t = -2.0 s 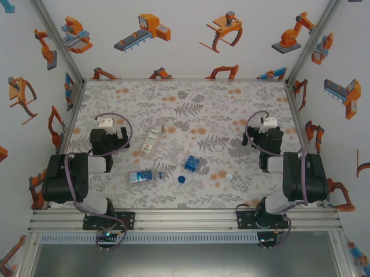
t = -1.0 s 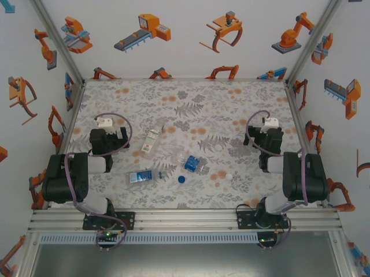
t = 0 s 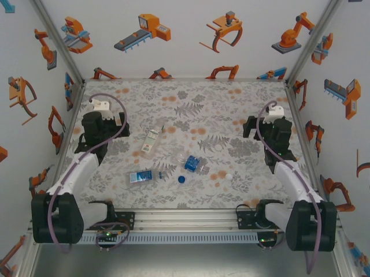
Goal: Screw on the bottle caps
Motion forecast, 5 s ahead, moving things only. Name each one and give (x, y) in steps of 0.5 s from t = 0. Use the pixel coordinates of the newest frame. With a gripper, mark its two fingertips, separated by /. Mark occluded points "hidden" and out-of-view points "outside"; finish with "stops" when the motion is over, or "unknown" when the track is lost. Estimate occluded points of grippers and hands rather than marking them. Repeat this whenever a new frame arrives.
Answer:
blue-label clear plastic bottle: (191, 163) (191, 163) (191, 163) (191, 163) hidden hidden (186, 165) (183, 165) (183, 165) (181, 161) (173, 139)
robot's left gripper: (106, 118)/(126, 117) (108, 125)/(128, 124) (108, 129)/(128, 127) (107, 128)/(127, 127) (109, 130)/(129, 128) (132, 124)/(149, 130) (164, 141)/(174, 156) (175, 151)/(182, 169) (181, 158)/(186, 174) (180, 159)/(183, 170) (168, 138)/(175, 147)
robot's right gripper: (248, 117)/(267, 118) (210, 146)/(224, 136) (187, 163)/(196, 147) (182, 169)/(187, 156) (183, 165)/(188, 154) (185, 169)/(185, 155) (186, 173)/(180, 162) (181, 174)/(174, 166) (181, 172)/(173, 164) (182, 172)/(174, 160) (189, 154)/(198, 132)

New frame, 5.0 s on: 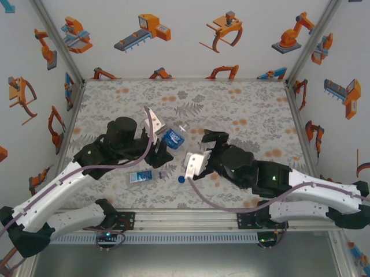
blue-label clear plastic bottle: (173, 139) (180, 123) (190, 115) (197, 113) (198, 113) (199, 113) (182, 117) (152, 124) (141, 131) (140, 138) (139, 138)
robot's left gripper: (168, 139)/(175, 148) (175, 124)/(181, 132) (193, 118)/(192, 127) (200, 120)/(197, 133) (201, 121)/(202, 135) (203, 119)/(203, 130) (188, 121)/(192, 131) (142, 124)/(151, 130) (139, 131)/(148, 136) (135, 143)/(145, 147) (134, 139)/(144, 144)
robot's right gripper: (189, 156)/(196, 135) (194, 118)/(209, 109) (188, 108)/(195, 101) (191, 108)/(196, 103) (192, 108)/(199, 103) (193, 107)/(199, 102) (197, 107)/(208, 101) (198, 120)/(214, 118) (216, 148)/(229, 150) (224, 166)/(234, 167) (225, 168)/(232, 169)

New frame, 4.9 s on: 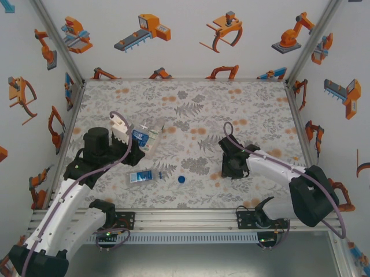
white and blue bottle cap: (229, 177) (217, 171) (202, 171) stops
robot's right gripper: (225, 168)/(232, 169) (213, 162)/(220, 162) (199, 163)/(206, 162) (197, 160)/(205, 159) (197, 159)/(204, 159) (198, 162)/(205, 162) (198, 162)/(205, 161) stops

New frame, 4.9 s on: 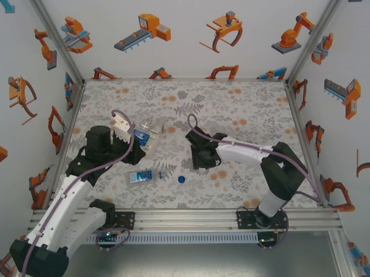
blue-label clear plastic bottle: (140, 137) (140, 137) (140, 137) (140, 137) (140, 137) (140, 137) (140, 137) (140, 137) (142, 138) (150, 143) (164, 154)
robot's left gripper: (135, 139)/(145, 144) (135, 139)/(145, 144) (135, 139)/(145, 144) (135, 139)/(145, 144) (136, 139)/(145, 144) (135, 139)/(145, 144) (135, 139)/(145, 144) (135, 139)/(145, 144) (135, 139)/(145, 144) (147, 138)/(155, 145) (170, 149)/(172, 162)
robot's right gripper: (196, 159)/(204, 159) (197, 161)/(205, 161) (196, 162)/(200, 162) (202, 160)/(207, 163) (201, 155)/(210, 156) (194, 158)/(202, 157) (193, 159)/(201, 159) (193, 161)/(201, 160) (194, 161)/(200, 160) (195, 150)/(202, 148) (199, 147)/(204, 141)

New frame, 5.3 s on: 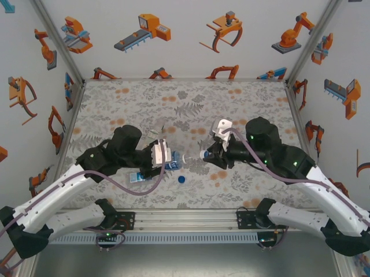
white and blue bottle cap: (204, 155) (194, 160) (191, 160) (190, 160) (189, 160) (188, 159) (186, 157) (190, 155) (192, 158) (192, 160) (192, 161)
robot's right gripper: (200, 152)/(203, 145) (191, 160)/(192, 152) (190, 157)/(190, 149) (190, 158)/(190, 149) (188, 157)/(189, 149) (187, 155)/(189, 148) (188, 145)/(191, 144) (191, 141)/(195, 146) (195, 135)/(203, 130) (195, 162)/(194, 145) (193, 165)/(191, 153)

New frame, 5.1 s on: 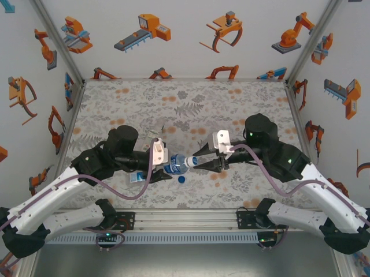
robot's left gripper: (176, 159)/(176, 174) (176, 159)/(176, 174) (174, 159)/(175, 174) (174, 152)/(176, 166) (177, 151)/(179, 165) (178, 158)/(178, 172) (178, 160)/(178, 175) (179, 160)/(179, 175) (180, 161)/(179, 175) (176, 152)/(178, 166) (176, 150)/(178, 164)
robot's right gripper: (192, 165)/(191, 153) (192, 165)/(190, 153) (188, 158)/(189, 150) (193, 140)/(197, 143) (190, 137)/(197, 138) (194, 158)/(196, 143) (194, 165)/(193, 152) (193, 166)/(192, 155) (192, 164)/(192, 155) (194, 138)/(198, 139) (194, 132)/(201, 135)

